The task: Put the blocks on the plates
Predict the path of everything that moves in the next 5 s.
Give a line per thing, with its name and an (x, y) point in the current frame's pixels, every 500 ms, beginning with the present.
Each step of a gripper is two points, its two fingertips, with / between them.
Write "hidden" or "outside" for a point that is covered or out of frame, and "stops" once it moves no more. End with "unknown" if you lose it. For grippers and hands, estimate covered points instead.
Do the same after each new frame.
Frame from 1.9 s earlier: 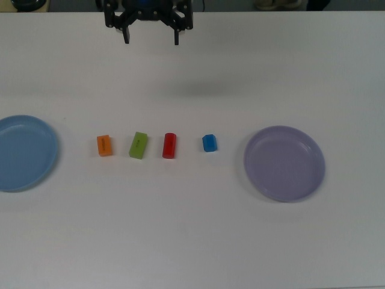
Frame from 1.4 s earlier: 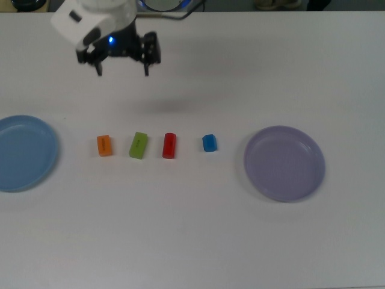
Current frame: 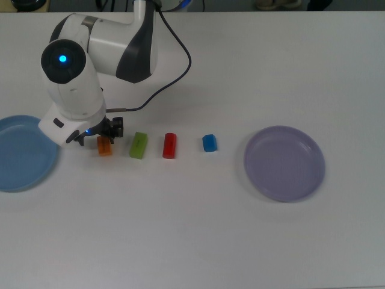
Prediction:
orange block: (105, 146) (101, 146) (74, 142) (26, 143) (11, 155) (20, 161) stops
green block: (138, 146) (138, 146) (138, 146) (138, 146) (138, 146) (138, 146) (138, 146) (138, 146) (133, 147) (95, 145) (43, 144)
gripper: (83, 143)/(111, 141) (91, 145)/(108, 144) (81, 145)/(95, 144) (6, 136)/(21, 139) outside/(16, 148) (15, 143)/(54, 146) (103, 136)/(140, 133) (113, 144)/(146, 142) (125, 145)/(142, 144) (100, 145)/(113, 146) (26, 138)/(39, 140)

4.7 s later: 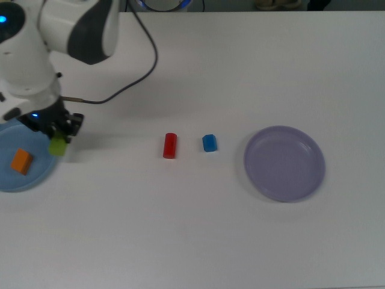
green block: (59, 142) (31, 146) (38, 146) stops
red cylinder block: (170, 146) (170, 146) (170, 146) (170, 146) (170, 146) (172, 146) (188, 146) (247, 143) (269, 154) stops
gripper: (56, 138)/(70, 140) (26, 141)/(39, 144) (30, 146)/(64, 151) (128, 141)/(165, 139) (151, 144)/(180, 142) (162, 145)/(178, 144) (171, 147)/(183, 145) (232, 141)/(245, 139) (265, 156)/(277, 153) (254, 149)/(283, 143) (221, 127)/(256, 124)

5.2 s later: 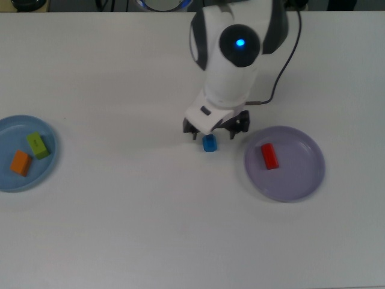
blue cube: (210, 143) (210, 143) (209, 144) (235, 145) (275, 147) (293, 151) (294, 155) stops
gripper: (198, 136)/(232, 136) (188, 142)/(222, 142) (198, 147)/(216, 147) (208, 150)/(222, 150) (277, 152)/(291, 148) (283, 155)/(303, 149) (261, 144)/(296, 136) (181, 80)/(222, 81) (141, 56)/(186, 59) (140, 55)/(184, 58) (125, 47)/(170, 50)

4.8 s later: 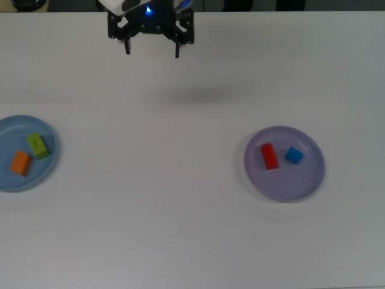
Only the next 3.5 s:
gripper: (130, 50)/(175, 54) (124, 47)/(169, 49) (119, 47)/(164, 49) (111, 46)/(156, 50) stops

